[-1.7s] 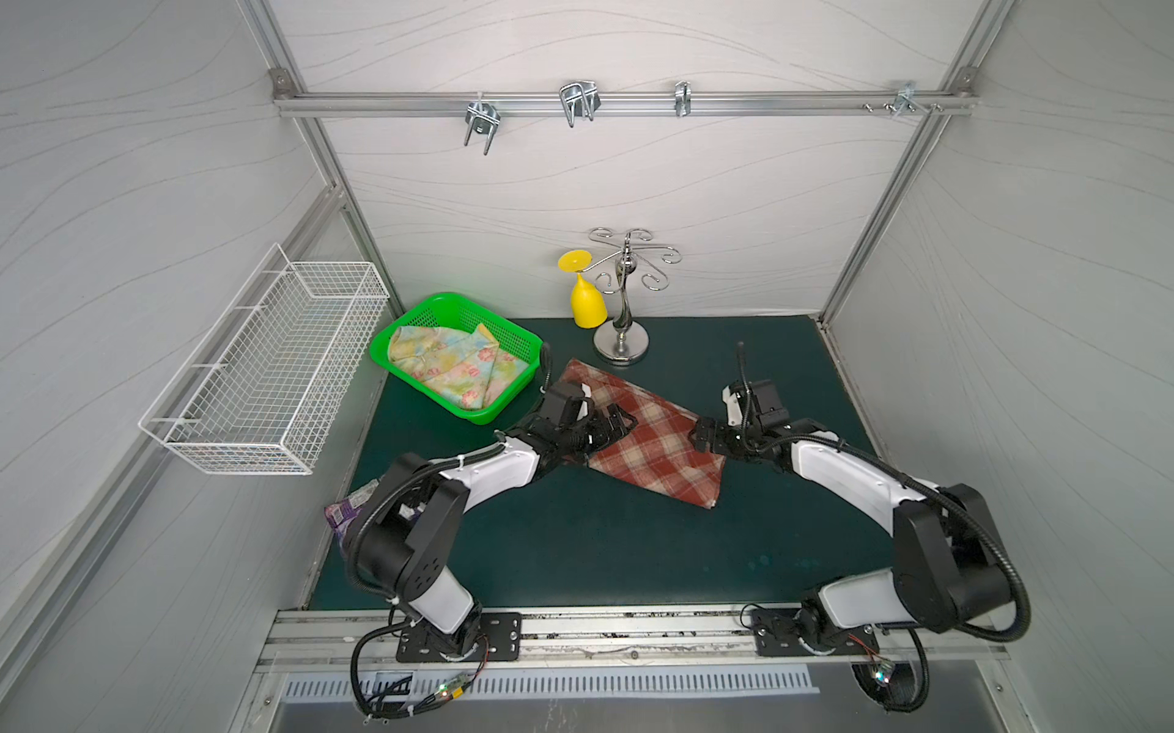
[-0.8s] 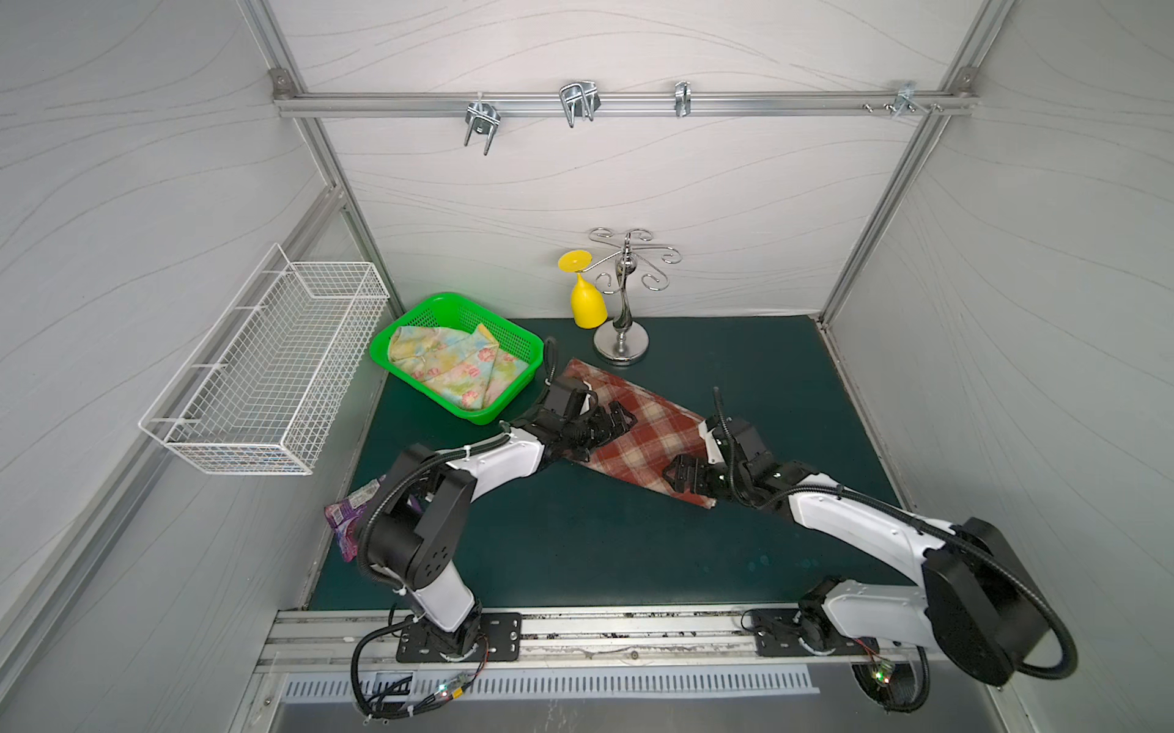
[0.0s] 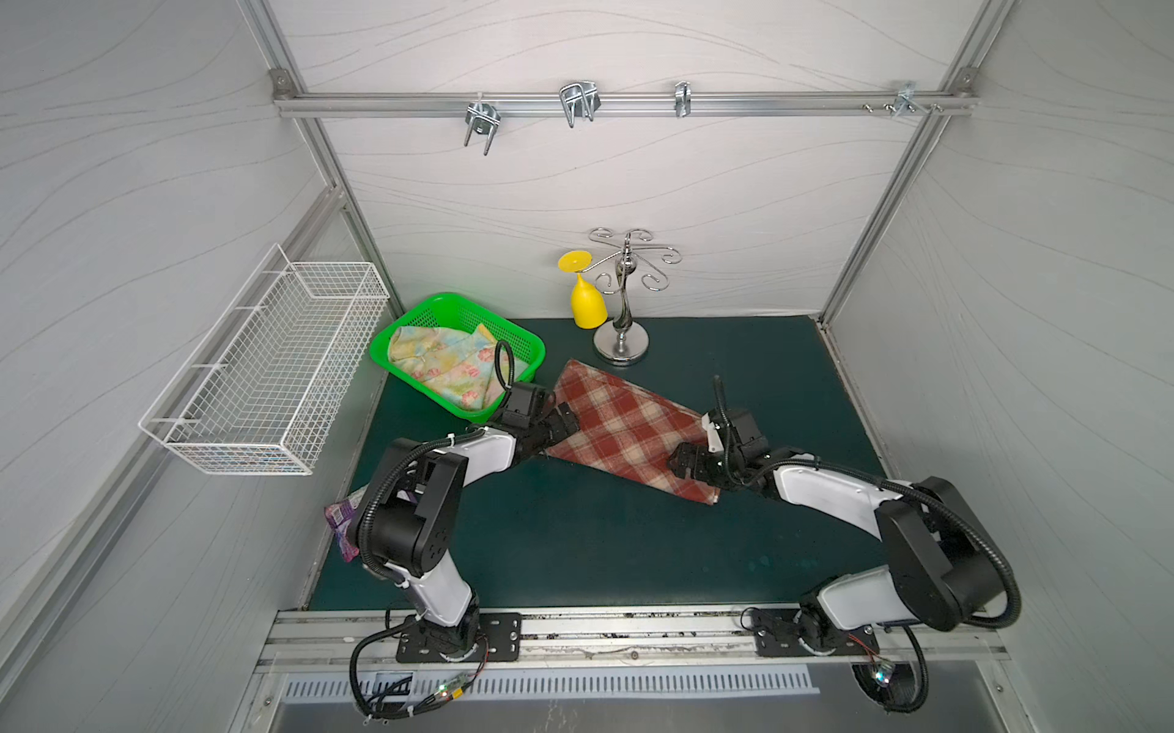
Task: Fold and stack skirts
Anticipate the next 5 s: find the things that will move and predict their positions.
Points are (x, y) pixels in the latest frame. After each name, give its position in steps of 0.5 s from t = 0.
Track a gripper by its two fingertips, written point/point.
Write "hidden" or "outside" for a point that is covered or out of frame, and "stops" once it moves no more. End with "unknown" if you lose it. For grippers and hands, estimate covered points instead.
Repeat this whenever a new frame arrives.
red plaid skirt: (631, 432) (630, 433) (629, 434) (629, 434) (631, 434) (639, 434) (644, 434) (648, 434) (673, 436) (682, 431) (670, 431)
left gripper: (578, 427)/(563, 405) (580, 418)/(566, 396) (583, 410)/(568, 386) (577, 419)/(565, 395) (575, 430)/(565, 407) (585, 440)/(577, 420) (587, 446)/(579, 424) (585, 449)/(576, 423) (614, 416)/(602, 392) (637, 434)/(626, 412) (638, 436)/(627, 415)
right gripper: (670, 467)/(681, 445) (681, 452)/(692, 430) (692, 436)/(703, 414) (706, 436)/(717, 415) (718, 437)/(729, 418) (720, 435)/(731, 416) (728, 435)/(737, 419) (739, 436)/(745, 423) (763, 429)/(767, 420) (756, 403)/(759, 394) (711, 399)/(713, 390)

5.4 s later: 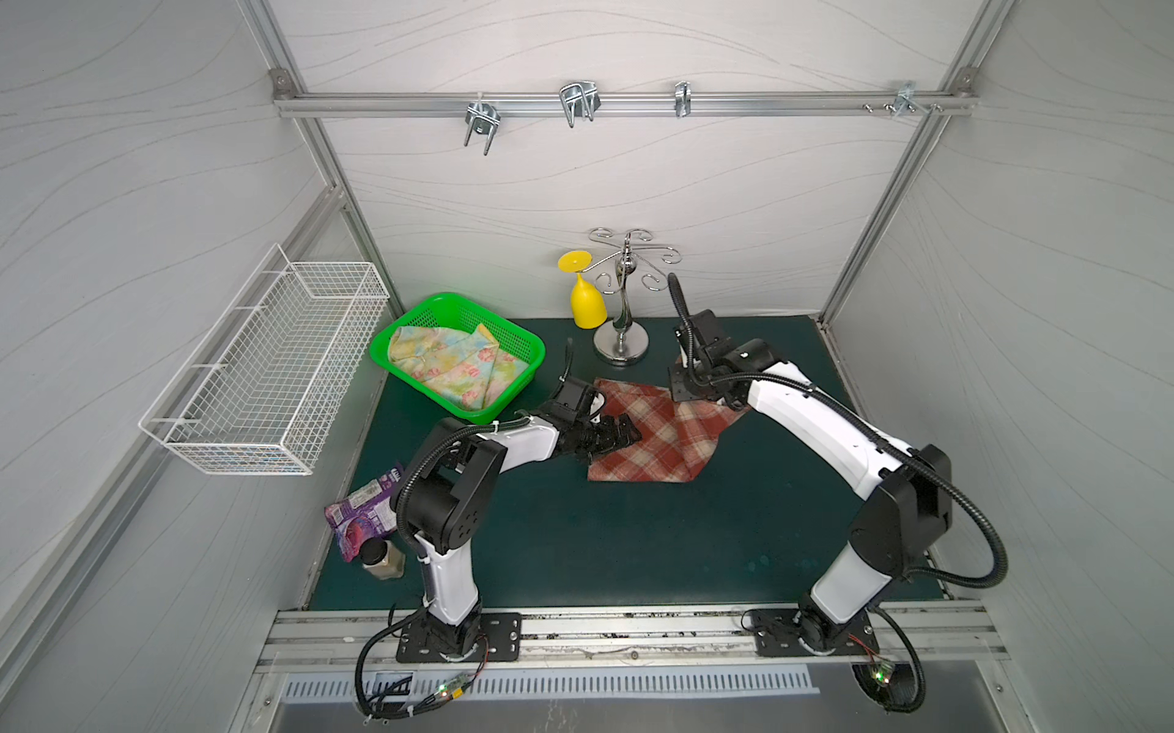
red plaid skirt: (660, 431) (648, 432) (641, 434) stops
left gripper: (638, 438)/(627, 418) (640, 438)/(627, 418) (640, 438)/(627, 418) (629, 440)/(619, 419) (594, 457)/(585, 436) (579, 455)/(570, 435) (580, 447)/(570, 426) (589, 426)/(579, 404) (599, 407)/(590, 386) stops
right gripper: (675, 396)/(675, 387) (637, 405)/(635, 396) (619, 407)/(617, 398) (615, 408)/(613, 399) (608, 413)/(607, 404) (590, 415)/(590, 399) (596, 394)/(597, 371) (624, 393)/(630, 370) (631, 406)/(641, 384) (622, 412)/(633, 390) (610, 425)/(620, 402)

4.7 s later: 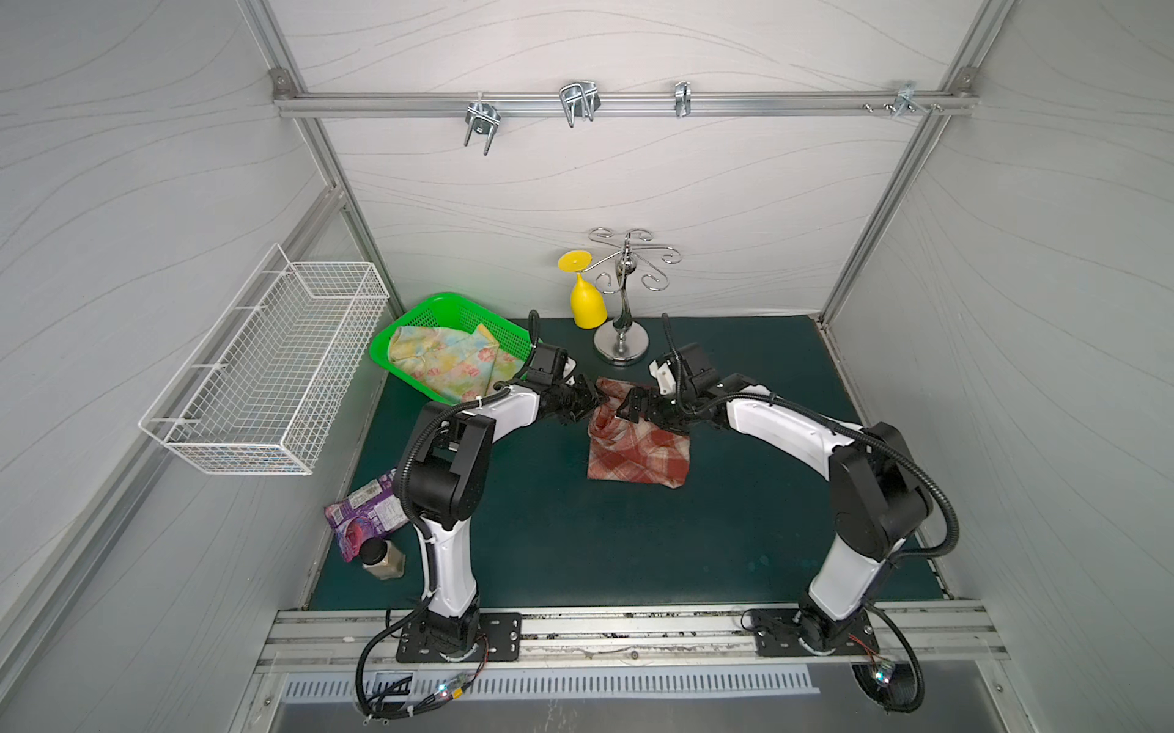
left gripper: (602, 403)/(594, 387) (602, 405)/(594, 390) (609, 387)/(604, 379) (613, 391)/(607, 382) (612, 402)/(602, 386) (628, 415)/(611, 394) (631, 426)/(613, 405) (632, 425)/(615, 405) (626, 423)/(611, 403) (617, 424)/(603, 404) (639, 429)/(620, 409)
right gripper: (618, 414)/(629, 392) (605, 432)/(614, 409) (604, 432)/(614, 409) (603, 433)/(614, 409) (614, 434)/(626, 413) (648, 396)/(665, 378) (657, 404)/(675, 388) (648, 441)/(666, 423) (640, 459)/(658, 441) (643, 449)/(661, 431) (661, 402)/(679, 385)

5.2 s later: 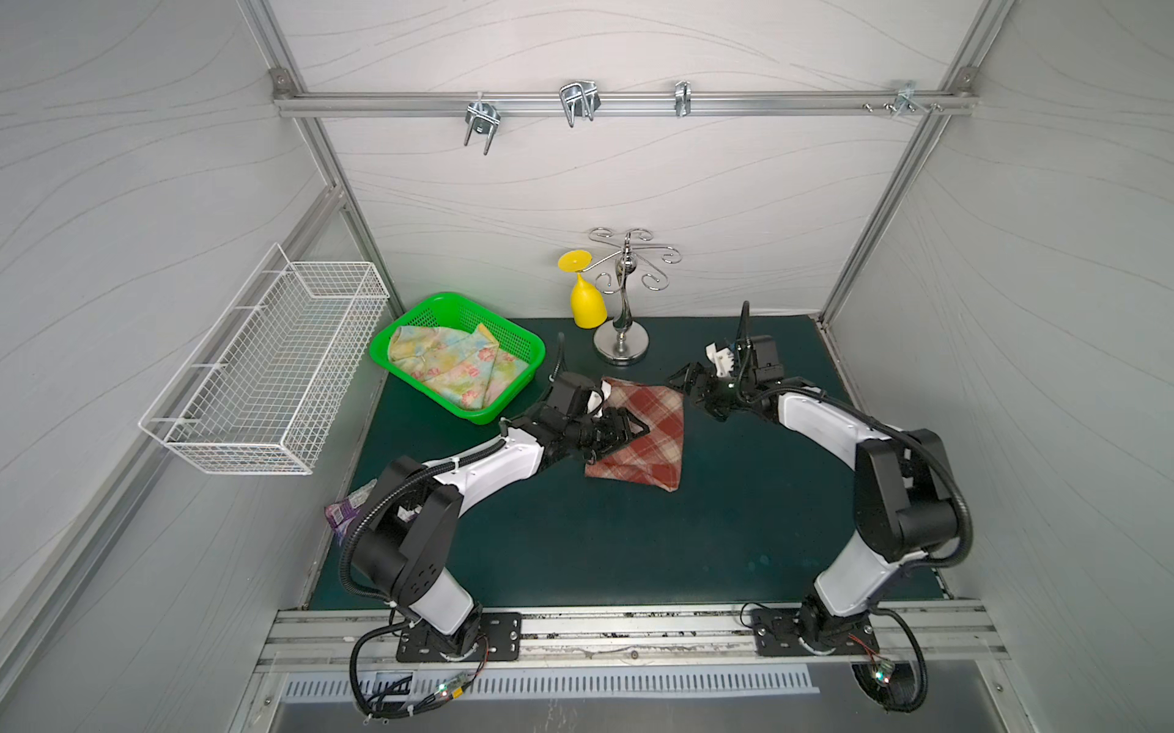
left gripper: (648, 431)/(627, 410) (636, 446)/(618, 426) (628, 451)/(612, 431) (626, 432)/(611, 413) (626, 403)/(611, 383) (624, 411)/(611, 390) (620, 408)/(608, 387) (619, 420)/(604, 399) (620, 438)/(605, 418) (610, 429)/(597, 408) (595, 406)/(582, 385)
right gripper: (668, 383)/(686, 366) (660, 378)/(677, 361) (651, 377)/(667, 360) (641, 401)/(657, 383) (629, 438)/(644, 418) (623, 462)/(635, 441) (621, 463)/(634, 443) (635, 416)/(649, 398) (642, 390)/(653, 372) (645, 407)/(656, 386) (646, 419)/(655, 397)

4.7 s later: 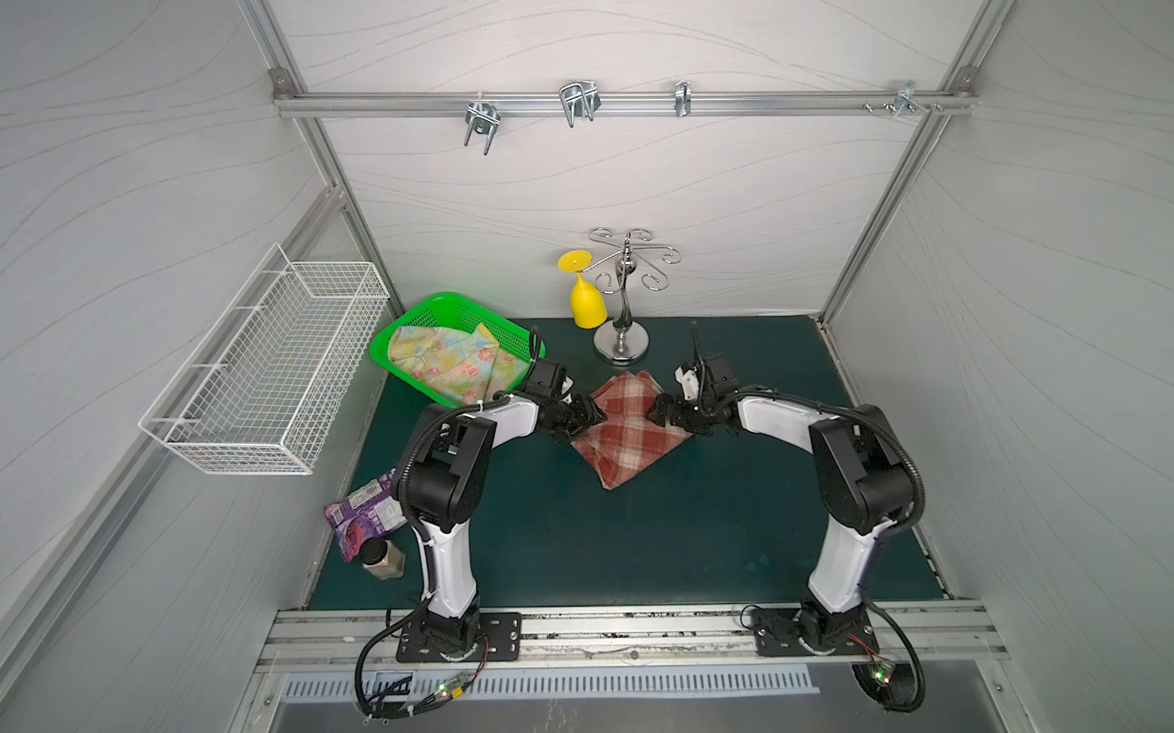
red plaid skirt: (626, 429) (618, 426) (614, 425) (614, 425) (614, 425) (644, 410) (682, 389) (724, 373) (755, 370) (770, 374) (770, 374)
left gripper: (604, 420)/(591, 398) (589, 396)/(576, 377) (577, 400)/(565, 382) (569, 421)/(558, 402) (567, 429)/(556, 410) (569, 424)/(558, 405) (572, 419)/(561, 400) (576, 414)/(565, 396) (580, 412)/(569, 394) (583, 412)/(572, 394) (571, 396)/(561, 376)
right gripper: (648, 418)/(658, 396) (645, 419)/(653, 398) (646, 417)/(653, 397) (644, 416)/(650, 396) (649, 415)/(652, 401) (680, 397)/(682, 387) (710, 374)/(712, 365) (742, 358)/(744, 349) (770, 360)/(771, 350) (781, 368)/(781, 357) (745, 369)/(748, 353)

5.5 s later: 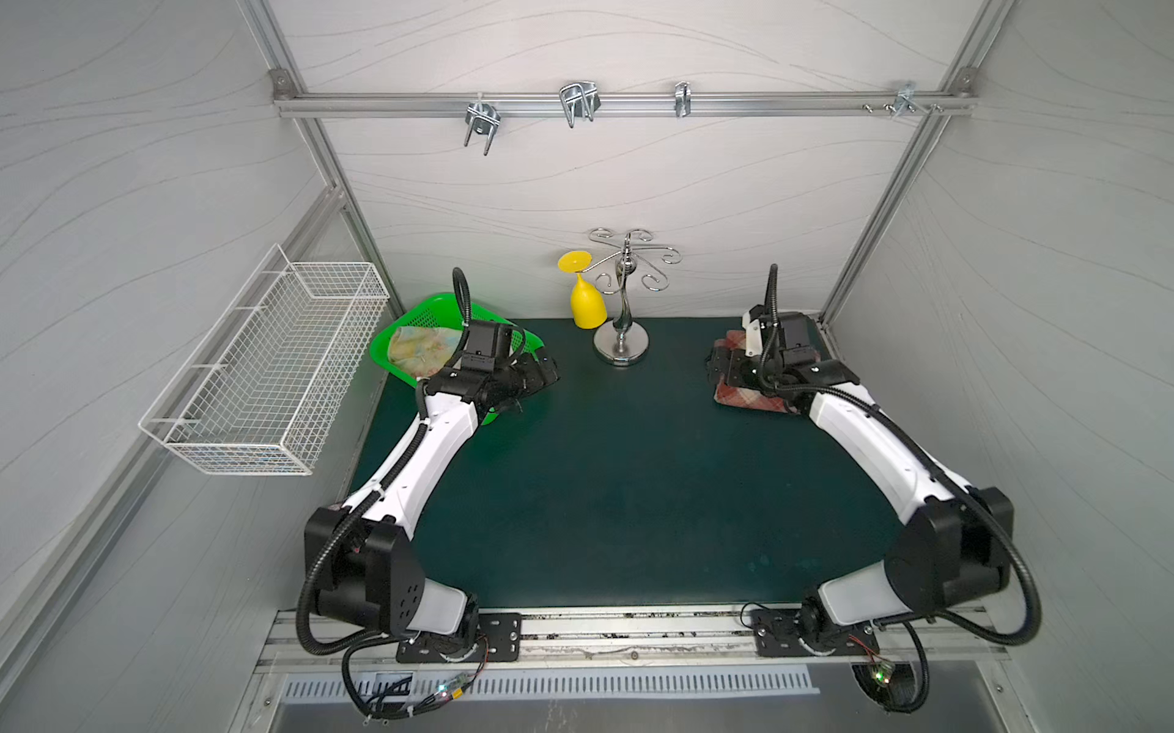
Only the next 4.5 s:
pastel floral skirt: (457, 363) (457, 363) (457, 363) (457, 363) (457, 363) (458, 362) (463, 352) (474, 338) (493, 335) (521, 365)
left gripper: (558, 379)/(550, 357) (534, 345)/(523, 323) (514, 356)/(496, 348) (503, 366)/(482, 367) (498, 370)/(485, 372) (488, 355)/(480, 357) (476, 321)/(469, 318) (474, 293)/(468, 285) (491, 288)/(485, 281) (517, 306)/(512, 299)
right gripper: (708, 370)/(715, 348) (695, 407)/(690, 385) (681, 434)/(670, 410) (672, 452)/(657, 426) (671, 454)/(656, 428) (668, 457)/(652, 431) (664, 457)/(647, 432) (661, 459)/(641, 432) (663, 464)/(638, 434) (681, 465)/(651, 431)

